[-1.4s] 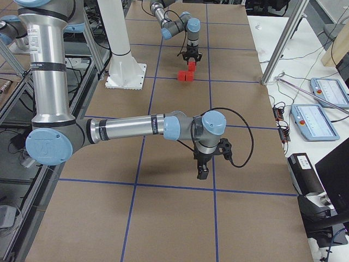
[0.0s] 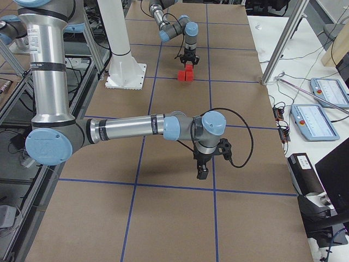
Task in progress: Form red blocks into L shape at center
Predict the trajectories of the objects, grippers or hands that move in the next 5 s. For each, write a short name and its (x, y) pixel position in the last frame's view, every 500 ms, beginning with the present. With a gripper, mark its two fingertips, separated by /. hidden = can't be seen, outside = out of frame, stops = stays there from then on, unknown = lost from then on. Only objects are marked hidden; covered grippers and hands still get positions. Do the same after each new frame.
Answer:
robot's left gripper: (192, 69)/(185, 68) (191, 70)/(185, 69) (191, 70)/(185, 69) (191, 70)/(184, 70) (191, 71)/(184, 70) (191, 71)/(184, 70) (191, 71)/(184, 70) (191, 71)/(184, 70) (193, 71)/(184, 70) (196, 68)/(184, 68) (200, 62)/(189, 62)

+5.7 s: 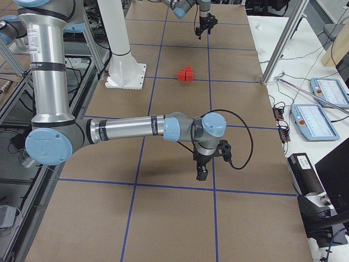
robot's left gripper: (208, 36)/(200, 40) (205, 11)/(201, 17) outside outside outside outside outside/(191, 1) stops
robot's right gripper: (196, 161)/(199, 178) (194, 162)/(197, 180) (193, 166)/(196, 185) stops

